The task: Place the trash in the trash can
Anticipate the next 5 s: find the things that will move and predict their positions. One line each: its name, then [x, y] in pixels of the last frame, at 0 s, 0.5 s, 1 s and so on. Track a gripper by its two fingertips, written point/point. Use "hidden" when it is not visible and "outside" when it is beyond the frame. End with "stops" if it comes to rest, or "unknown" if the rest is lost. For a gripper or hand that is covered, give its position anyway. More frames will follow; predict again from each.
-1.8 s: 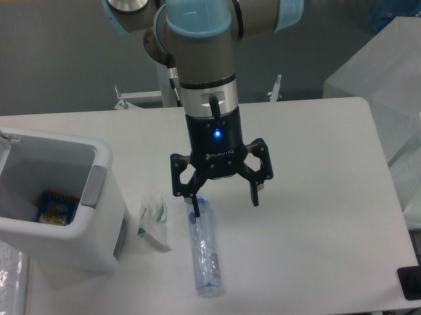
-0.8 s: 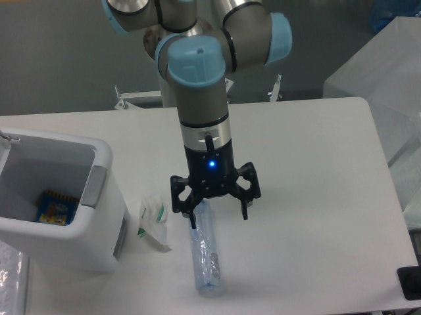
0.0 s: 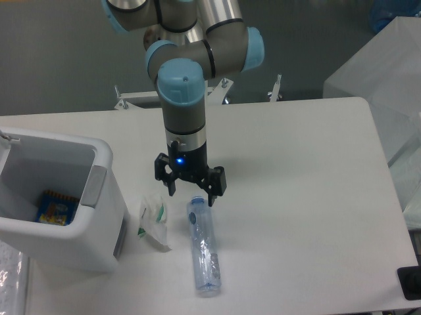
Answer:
crumpled white and green wrapper: [153, 222] [153, 222] [153, 222] [153, 222] [153, 222] [153, 222] [152, 227] [161, 231] [163, 237] [158, 244] [136, 230]
gripper: [210, 203]/[175, 193] [194, 193]/[162, 180] [178, 193]/[148, 179] [164, 199]/[134, 182] [162, 205]/[132, 190] [162, 211]/[132, 197] [157, 211]/[142, 204] [159, 208]/[156, 207] [166, 217]/[163, 216] [164, 220]/[160, 219] [145, 195]/[139, 194]

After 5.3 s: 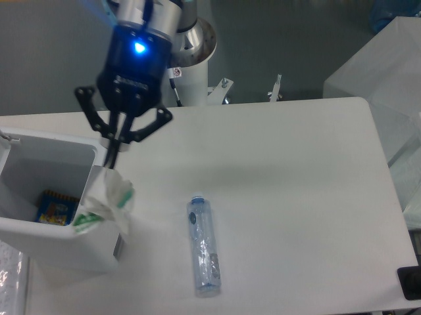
crumpled white and green wrapper: [108, 203] [62, 188] [47, 191] [56, 206] [58, 210] stops
gripper: [113, 165]/[107, 163] [53, 148]/[46, 145] [45, 155]/[37, 152] [64, 164]/[19, 143] [147, 175]/[94, 161] [244, 235]/[196, 231] [273, 270]/[229, 272] [261, 273]/[221, 277] [237, 277]/[198, 280] [230, 278]/[192, 281] [229, 278]/[192, 281]

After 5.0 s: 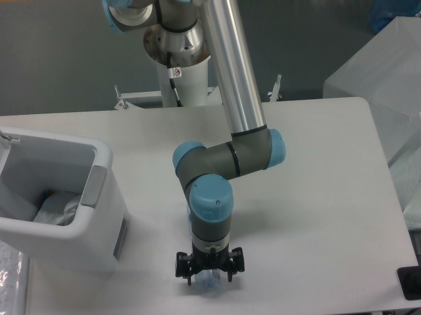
clear plastic bottle: [204, 245] [204, 245] [204, 245] [204, 245] [204, 245] [205, 245] [205, 244] [214, 247] [224, 235] [209, 221] [149, 206]
gripper: [229, 278]/[192, 281] [227, 281]/[190, 283] [226, 281]/[191, 283] [225, 281]/[194, 284] [224, 282]/[195, 284] [221, 282]/[195, 284] [221, 283]/[196, 285] [231, 287]/[205, 289] [247, 268]/[215, 275] [249, 267]/[209, 275] [178, 244]/[129, 245]

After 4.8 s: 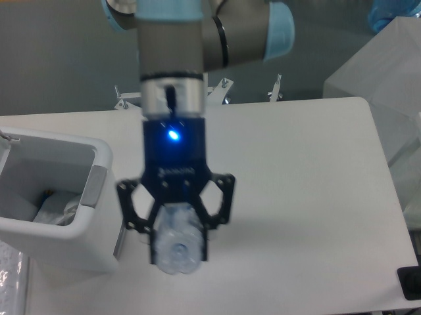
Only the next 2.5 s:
clear plastic bottle: [179, 210] [88, 199] [47, 193] [47, 190] [76, 191] [76, 191]
gripper: [197, 255]/[150, 258] [106, 229]/[55, 225] outside outside [19, 226]/outside [186, 222]/[125, 222]

